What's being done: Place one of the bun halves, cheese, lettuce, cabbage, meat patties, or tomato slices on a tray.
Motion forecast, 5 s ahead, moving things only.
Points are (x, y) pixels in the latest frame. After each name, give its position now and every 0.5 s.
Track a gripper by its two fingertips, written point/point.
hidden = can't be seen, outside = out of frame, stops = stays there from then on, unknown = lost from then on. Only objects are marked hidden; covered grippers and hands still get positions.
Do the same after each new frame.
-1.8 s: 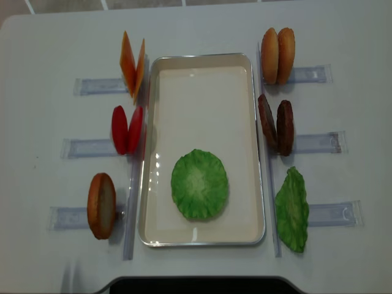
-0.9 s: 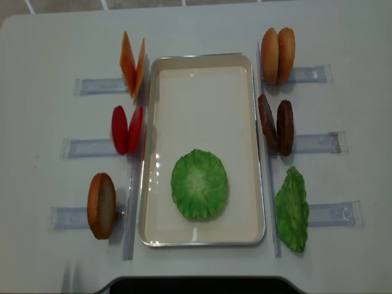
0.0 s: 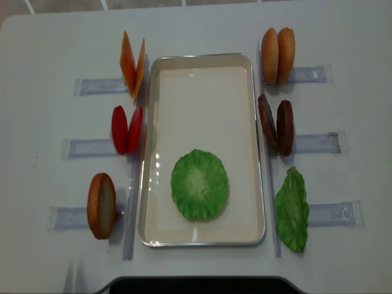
robot's left gripper: outside outside outside outside outside/(28, 132) (24, 112)/(54, 105) (30, 114)/(59, 107) (83, 107)/(111, 102) (130, 121)/(157, 119) (130, 126)/(156, 125) (133, 134)/(158, 133)

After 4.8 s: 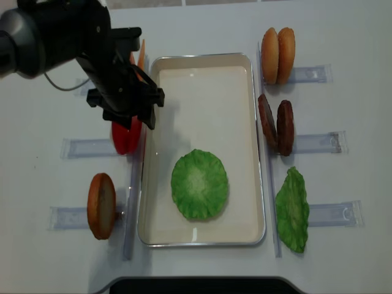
red tomato slice: (135, 130) (135, 130) (135, 130) (135, 130) (135, 130) (134, 126) (132, 120) (139, 112) (130, 110) (131, 136) (132, 165)
robot's left gripper: (132, 131)/(158, 129) (133, 135)/(159, 134) (131, 136)/(156, 135) (132, 136)/(153, 136) (130, 133)/(148, 133) (136, 133)/(143, 133) (135, 122)/(138, 122) (143, 116)/(146, 116) (129, 111)/(132, 111) (127, 134)/(131, 134) (128, 170)/(131, 170)

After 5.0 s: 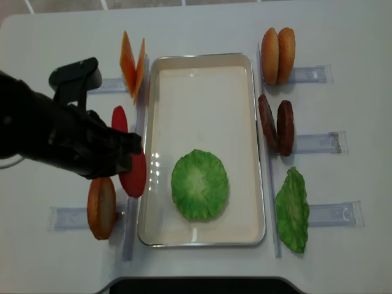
red tomato slice: (132, 168) (163, 159) (183, 166) (198, 172) (193, 187) (198, 176) (201, 177) (204, 182) (203, 183) (201, 184) (201, 186)
robot's left gripper: (130, 170)/(133, 170) (166, 162)/(168, 161) (198, 163)/(200, 162) (210, 172)/(212, 172) (196, 190)/(198, 190) (202, 176)/(204, 175) (206, 175)/(208, 174) (208, 185)/(210, 185) (205, 188)/(217, 184) (201, 192)/(222, 183) (192, 191)/(213, 179)

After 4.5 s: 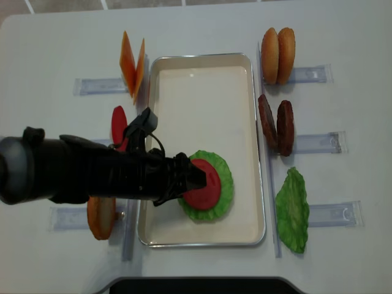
robot's left gripper: (201, 192)/(222, 182) (192, 191)/(213, 179) (192, 190)/(213, 178) (196, 176)/(220, 167) (140, 177)/(169, 180) (88, 170)/(119, 177) (26, 150)/(60, 151) (2, 164)/(38, 164) outside/(7, 200) outside/(3, 224) outside

